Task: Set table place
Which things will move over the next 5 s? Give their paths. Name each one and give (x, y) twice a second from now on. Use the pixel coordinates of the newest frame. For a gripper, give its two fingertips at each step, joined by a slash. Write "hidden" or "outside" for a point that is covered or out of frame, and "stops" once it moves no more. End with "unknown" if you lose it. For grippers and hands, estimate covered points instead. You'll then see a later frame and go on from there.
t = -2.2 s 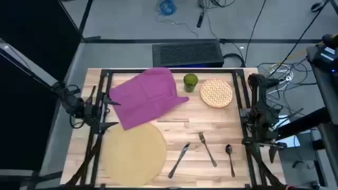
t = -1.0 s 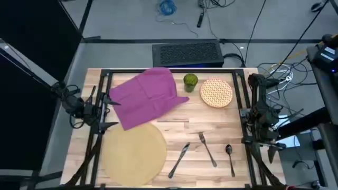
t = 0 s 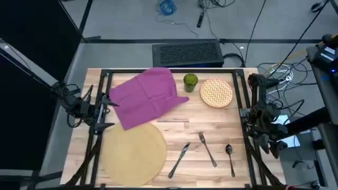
left gripper: (119, 106)/(116, 123) (112, 93)/(108, 110) (114, 85)/(115, 101) (118, 77)/(124, 91) (125, 73)/(132, 84) (126, 72)/(135, 82) (133, 78)/(140, 86) (140, 83)/(146, 91) (146, 87)/(151, 94) (153, 91)/(158, 99) (154, 105)/(156, 114)
right gripper: (267, 154)/(277, 159) (261, 144)/(272, 147) (245, 121)/(253, 129) (237, 103)/(241, 114) (238, 95)/(239, 105) (231, 89)/(231, 99) (217, 89)/(216, 98) (204, 90)/(201, 98) (195, 91)/(191, 98) (199, 90)/(195, 95) (200, 90)/(196, 95)

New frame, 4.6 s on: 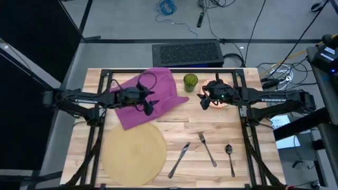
round tan placemat: (134, 154) (134, 154) (134, 154) (134, 154) (134, 154) (134, 154) (134, 154) (135, 154) (141, 153) (149, 152) (154, 150)
left gripper: (155, 92)/(160, 101) (153, 109)/(155, 118) (169, 109)/(172, 118) (169, 116)/(171, 124) (160, 127)/(160, 135) (151, 138)/(148, 145) (148, 144)/(145, 149) (150, 146)/(148, 148) (155, 144)/(154, 147) (164, 142)/(163, 144) (169, 138)/(168, 141)
right gripper: (200, 90)/(196, 94) (200, 90)/(195, 95) (209, 88)/(204, 94) (216, 87)/(210, 93) (219, 86)/(214, 93) (223, 85)/(218, 92) stops

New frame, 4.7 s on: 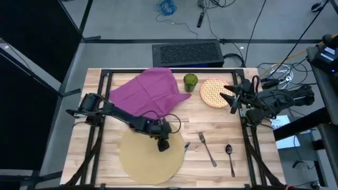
round tan placemat: (152, 151) (155, 148) (159, 145) (161, 143) (161, 143) (161, 143) (161, 143) (158, 138) (155, 133) (153, 130) (153, 129)
left gripper: (167, 141)/(166, 144) (170, 137)/(169, 139) (174, 132)/(172, 135) (172, 136)/(172, 139) (166, 162)/(166, 164) (171, 176)/(170, 178) (170, 170)/(168, 172) (165, 162)/(164, 164) (163, 155)/(161, 157) (161, 151)/(159, 153) (161, 152)/(160, 154)
right gripper: (223, 87)/(219, 93) (223, 87)/(219, 93) (223, 87)/(219, 93) (223, 87)/(219, 94) (220, 91)/(217, 99) (216, 97)/(214, 105) (211, 106)/(209, 114) (204, 119)/(203, 128) (194, 135)/(193, 142) (186, 146)/(187, 151) (184, 149)/(187, 153)

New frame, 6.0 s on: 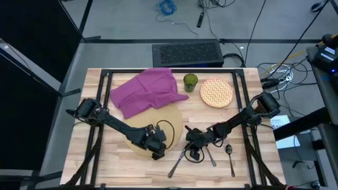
round tan placemat: (153, 129) (153, 129) (153, 129) (153, 129) (153, 129) (156, 131) (160, 135) (164, 140) (166, 141) stops
purple cloth napkin: (146, 93) (146, 93) (146, 93) (146, 93) (146, 93) (147, 94) (148, 96) (149, 98) stops
metal table knife: (179, 160) (180, 160) (184, 158) (195, 153) (200, 150) stops
metal fork: (207, 149) (206, 148) (206, 148) (212, 147) (215, 146) stops
left gripper: (162, 152)/(160, 154) (162, 152)/(160, 154) (162, 153)/(160, 155) (162, 153)/(160, 155) (165, 150)/(163, 153) (171, 151)/(169, 154) (176, 155)/(174, 158) (181, 159)/(180, 161) (186, 146)/(185, 149) (194, 120)/(193, 122) (203, 100)/(202, 102)
right gripper: (185, 147)/(188, 150) (186, 147)/(187, 149) (190, 146)/(191, 148) (201, 143)/(202, 146) (203, 140)/(205, 141) (206, 134)/(208, 136) (214, 129)/(215, 130) (222, 123)/(223, 125) (223, 117)/(224, 120) (224, 110)/(225, 114) (231, 96)/(231, 102)

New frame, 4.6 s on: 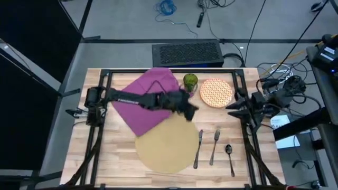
orange patterned plate: (217, 93) (217, 93) (217, 93) (217, 93) (217, 93) (217, 93) (217, 93) (217, 93) (211, 98) (202, 107) (197, 112)
left gripper: (199, 108)/(198, 110) (204, 98)/(203, 100) (203, 104)/(202, 106) (193, 105)/(192, 107) (185, 106)/(185, 108) (184, 107)/(184, 109) (183, 109)/(183, 111) (183, 111)/(183, 112) (184, 111)/(184, 112) (182, 113)/(182, 115) (180, 116)/(179, 119)
right gripper: (226, 108)/(228, 113) (232, 93)/(232, 99) (230, 94)/(231, 97) (219, 88)/(221, 93) (214, 82)/(218, 88) (217, 79)/(221, 85) (217, 80)/(220, 85) (215, 83)/(219, 88) (211, 88)/(215, 93) (203, 98)/(208, 102) (203, 102)/(208, 106)

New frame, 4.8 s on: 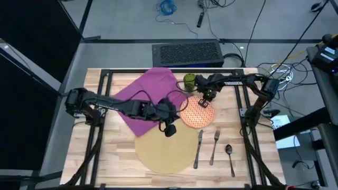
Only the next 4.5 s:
left gripper: (180, 116)/(180, 118) (180, 115)/(179, 119) (183, 108)/(181, 114) (183, 105)/(181, 111) (183, 105)/(181, 110) (185, 105)/(183, 111) (187, 105)/(185, 111) stops
right gripper: (200, 103)/(204, 107) (207, 99)/(212, 103) (215, 94)/(213, 99) (217, 92)/(215, 98) stops

